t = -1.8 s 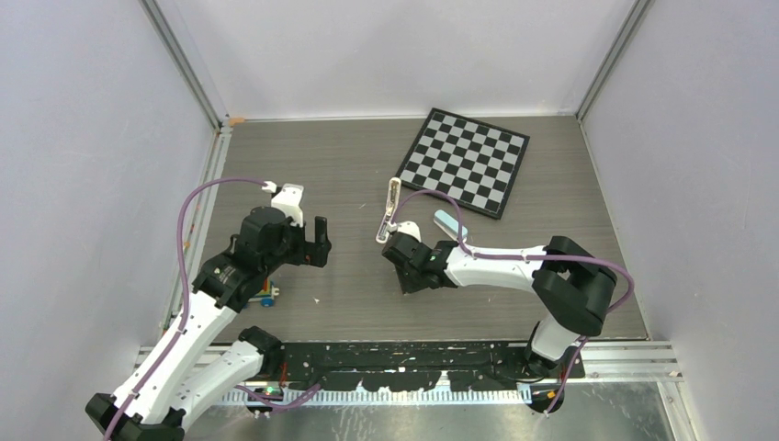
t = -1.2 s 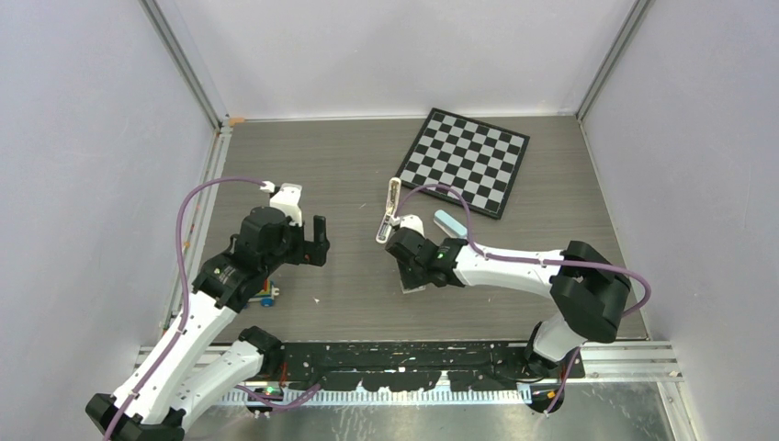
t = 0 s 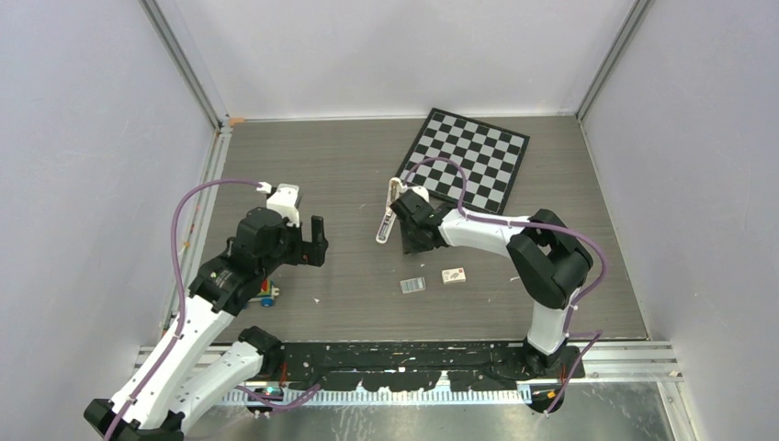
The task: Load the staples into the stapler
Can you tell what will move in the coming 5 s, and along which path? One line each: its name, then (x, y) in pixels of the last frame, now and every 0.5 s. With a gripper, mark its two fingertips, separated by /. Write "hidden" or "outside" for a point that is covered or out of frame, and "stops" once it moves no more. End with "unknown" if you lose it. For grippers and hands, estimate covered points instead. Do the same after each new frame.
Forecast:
robot's left gripper: (289, 235)/(327, 242) (288, 235)/(326, 242) (288, 235)/(326, 242) (293, 236)/(330, 243) (334, 236)/(353, 237) (360, 231)/(366, 230) (369, 235)/(373, 234) (380, 234)/(383, 233) (376, 238)/(386, 237) (334, 217)/(362, 215) (294, 224)/(332, 229)
robot's right gripper: (409, 249)/(416, 247) (406, 244)/(415, 243) (404, 242)/(412, 241) (407, 242)/(412, 241) (416, 238)/(420, 237) (424, 228)/(428, 227) (423, 226)/(428, 225) (423, 224)/(428, 224) (420, 221)/(425, 221) (404, 218)/(409, 218) (396, 216)/(401, 216)

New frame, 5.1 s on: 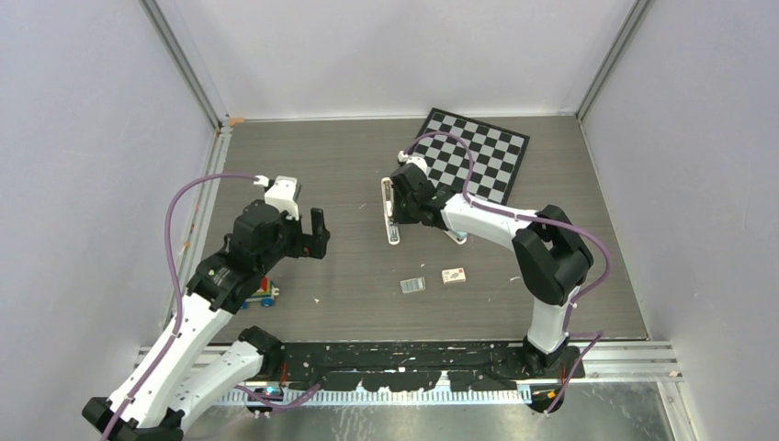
robot's left gripper: (290, 226)/(329, 232) (287, 227)/(326, 234) (287, 227)/(325, 234) (286, 226)/(325, 234) (286, 226)/(325, 234) (286, 226)/(324, 234) (286, 226)/(324, 234) (286, 226)/(324, 234) (297, 226)/(334, 231) (332, 205)/(353, 198) (348, 188)/(363, 182)
robot's right gripper: (394, 216)/(398, 216) (388, 216)/(392, 216) (388, 219)/(393, 219) (390, 221)/(394, 221) (390, 223)/(395, 222) (390, 224)/(395, 223) (391, 224)/(395, 224) (390, 226)/(398, 225) (383, 217)/(416, 214) (401, 226)/(432, 222) (400, 224)/(414, 223)

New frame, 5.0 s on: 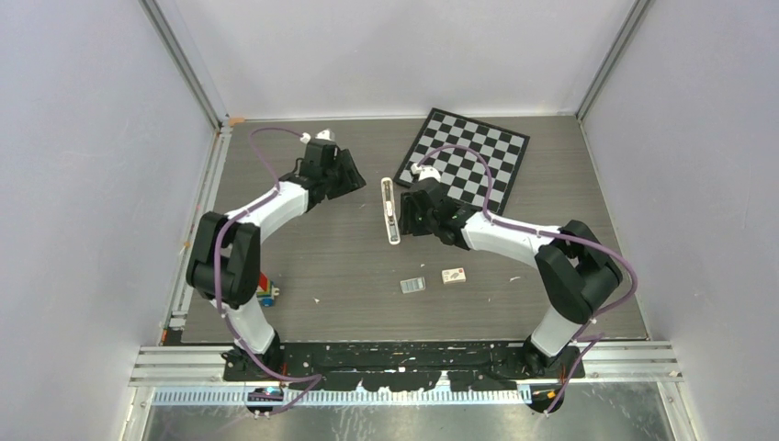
robot's left gripper: (348, 188)/(363, 181) (361, 183)/(374, 177) (371, 183)/(384, 177) (382, 186)/(393, 180) (385, 185)/(397, 179) (371, 185)/(385, 180) (374, 215)/(388, 214) (384, 225)/(399, 227) (385, 228)/(399, 231) (384, 232)/(392, 234) (385, 231)/(390, 233)
robot's right gripper: (400, 225)/(414, 223) (396, 227)/(409, 226) (393, 225)/(405, 225) (393, 224)/(403, 224) (392, 224)/(402, 224) (396, 220)/(410, 220) (411, 183)/(424, 185) (402, 181)/(419, 183) (397, 177)/(412, 179) (399, 177)/(409, 179) (396, 180)/(403, 181)

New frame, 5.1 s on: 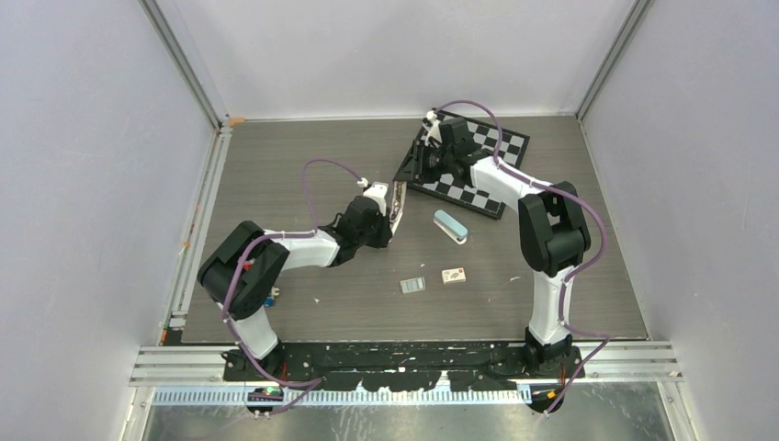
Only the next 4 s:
robot's left gripper: (385, 231)/(390, 233) (385, 231)/(390, 232) (382, 230)/(392, 232) (367, 224)/(383, 224) (370, 226)/(380, 224) (377, 233)/(382, 232) (372, 230)/(381, 229) (343, 178)/(378, 182) (318, 208)/(352, 217)
robot's right gripper: (396, 180)/(403, 181) (390, 196)/(398, 198) (394, 205)/(405, 208) (390, 210)/(403, 217) (386, 220)/(395, 224) (391, 227)/(399, 231) (393, 224)/(405, 228) (425, 198)/(460, 200) (459, 218)/(495, 219)

